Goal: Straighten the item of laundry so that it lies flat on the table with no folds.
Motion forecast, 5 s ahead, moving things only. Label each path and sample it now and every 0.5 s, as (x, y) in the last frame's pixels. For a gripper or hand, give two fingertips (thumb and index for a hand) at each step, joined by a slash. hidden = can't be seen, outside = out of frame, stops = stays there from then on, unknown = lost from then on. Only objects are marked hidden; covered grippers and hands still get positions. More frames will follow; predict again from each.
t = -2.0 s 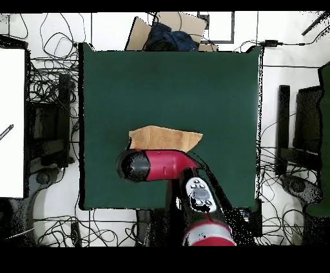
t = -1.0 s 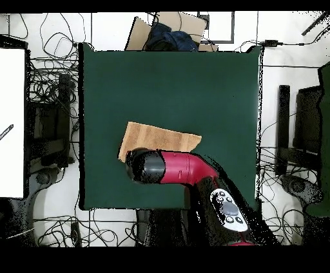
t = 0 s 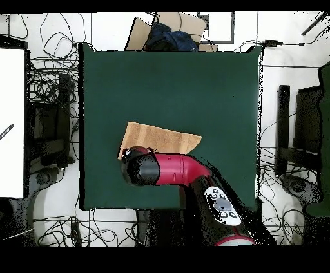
human hand: outside outside outside outside outside outside outside outside outside (25, 48)/(16, 48) (19, 33)/(13, 36)
gripper: (133, 151)/(144, 150) (134, 156)/(145, 155) (145, 155)/(155, 155) (149, 158)/(160, 158) (145, 166)/(155, 165) (142, 173)/(152, 172) (141, 176)/(151, 175) (141, 177)/(150, 176) (146, 169)/(156, 168) (152, 165)/(162, 164) (157, 169)/(167, 167)

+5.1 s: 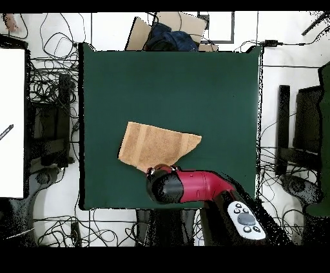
gripper: (157, 169)/(167, 168) (157, 168)/(167, 166) (155, 169)/(165, 168) (155, 171)/(164, 170) (153, 168)/(163, 167) (153, 160)/(163, 159) (151, 162)/(160, 161) (150, 163)/(160, 161) (153, 160)/(163, 159) (163, 161)/(173, 160) (162, 159)/(172, 158)

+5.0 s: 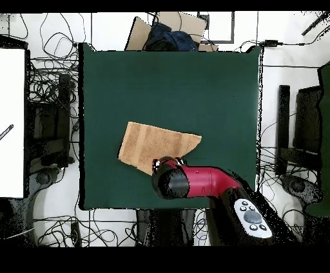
tan striped towel: (156, 148) (156, 148) (156, 148) (156, 148) (156, 149) (156, 149) (156, 149) (156, 150) (157, 150) (158, 152) (163, 157)
gripper: (161, 159)/(172, 158) (155, 161)/(165, 159) (151, 167)/(161, 165) (150, 170)/(160, 169) (150, 169)/(159, 168) (150, 170)/(160, 169) (150, 169)/(159, 168) (150, 169)/(157, 168) (153, 168)/(153, 168) (154, 170)/(155, 170) (165, 180)/(166, 180)

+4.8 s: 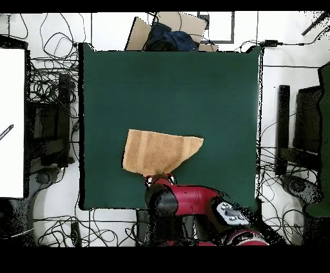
tan striped towel: (159, 154) (166, 160) (169, 166) (168, 169) stops
gripper: (159, 174)/(159, 174) (168, 182)/(169, 182) (166, 180)/(170, 179) (161, 179)/(171, 178) (159, 177)/(169, 176) (161, 179)/(171, 178) (161, 180)/(172, 180) (163, 175)/(174, 175) (164, 174)/(175, 173) (167, 172)/(178, 172) (172, 164)/(183, 164)

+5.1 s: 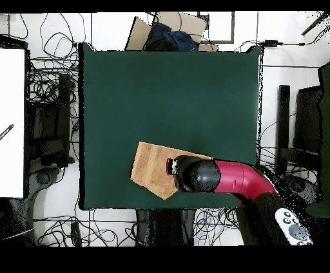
gripper: (173, 163)/(184, 163) (176, 159)/(187, 159) (176, 155)/(187, 155) (179, 152)/(189, 152) (180, 149)/(190, 149) (179, 152)/(188, 152) (176, 156)/(186, 155) (175, 157)/(184, 156) (174, 153)/(184, 152) (172, 150)/(181, 148) (171, 153)/(180, 151)

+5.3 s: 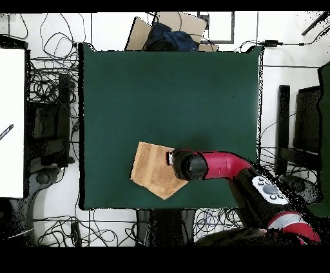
tan striped towel: (168, 169) (168, 169) (168, 169) (168, 169) (168, 169) (167, 170) (166, 172) (165, 171) (162, 170) (160, 168) (159, 168)
gripper: (169, 154)/(178, 153) (163, 154)/(172, 153) (164, 155)/(172, 153) (170, 153)/(170, 153) (170, 154)/(170, 154) (167, 159)/(167, 159) (166, 161)/(166, 161) (163, 160)/(163, 160) (157, 155)/(157, 155) (153, 154)/(153, 154) (149, 151)/(149, 151)

